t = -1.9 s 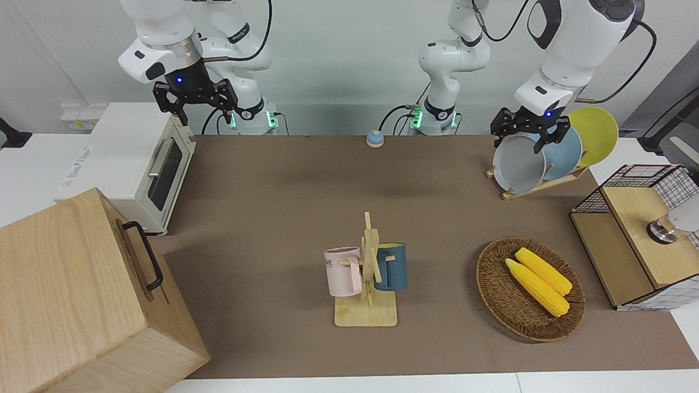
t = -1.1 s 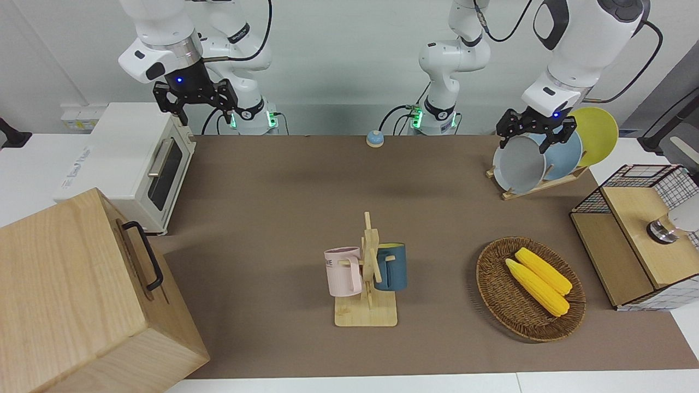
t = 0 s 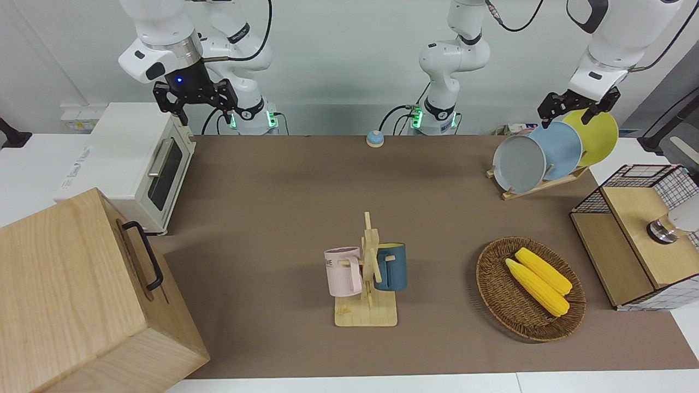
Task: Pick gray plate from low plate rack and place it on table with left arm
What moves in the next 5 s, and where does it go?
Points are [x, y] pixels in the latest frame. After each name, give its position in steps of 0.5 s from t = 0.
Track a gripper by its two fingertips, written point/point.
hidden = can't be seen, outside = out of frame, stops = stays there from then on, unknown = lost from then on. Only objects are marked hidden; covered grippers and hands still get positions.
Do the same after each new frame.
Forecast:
gray plate: [519, 164] [519, 164] [519, 164] [519, 164] [519, 164] [519, 164] [520, 162] [524, 158] [517, 150] [490, 137] [475, 134]
robot's left gripper: [546, 126]/[582, 122] [542, 127]/[575, 124] [540, 138]/[569, 137] [524, 150]/[551, 150] [521, 154]/[544, 154] [528, 155]/[534, 155] [528, 155]/[532, 155] [535, 150]/[538, 150] [528, 142]/[532, 142] [502, 130]/[505, 130] [488, 129]/[490, 129]

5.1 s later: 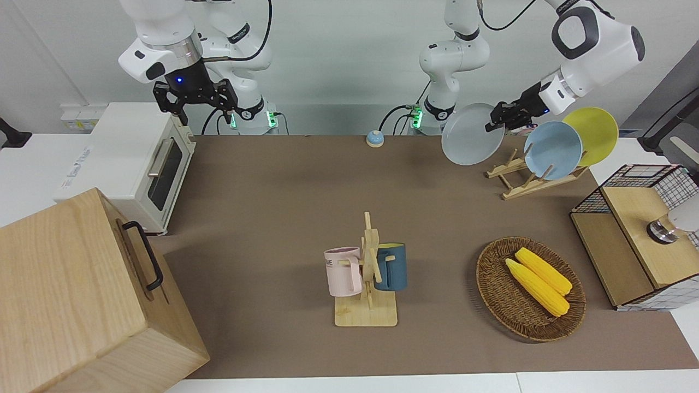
gray plate: [473, 134] [470, 140] [459, 148] [447, 155] [438, 158] [435, 160] [434, 163] [432, 166] stops
robot's left gripper: [486, 129]/[488, 130] [482, 137]/[484, 138] [472, 146]/[474, 147] [459, 152]/[461, 153] [449, 157]/[452, 158] [447, 157]/[451, 159] [444, 153]/[462, 161] [451, 154]/[472, 163] [473, 149]/[498, 157] [497, 142]/[527, 149] [502, 133]/[535, 140]

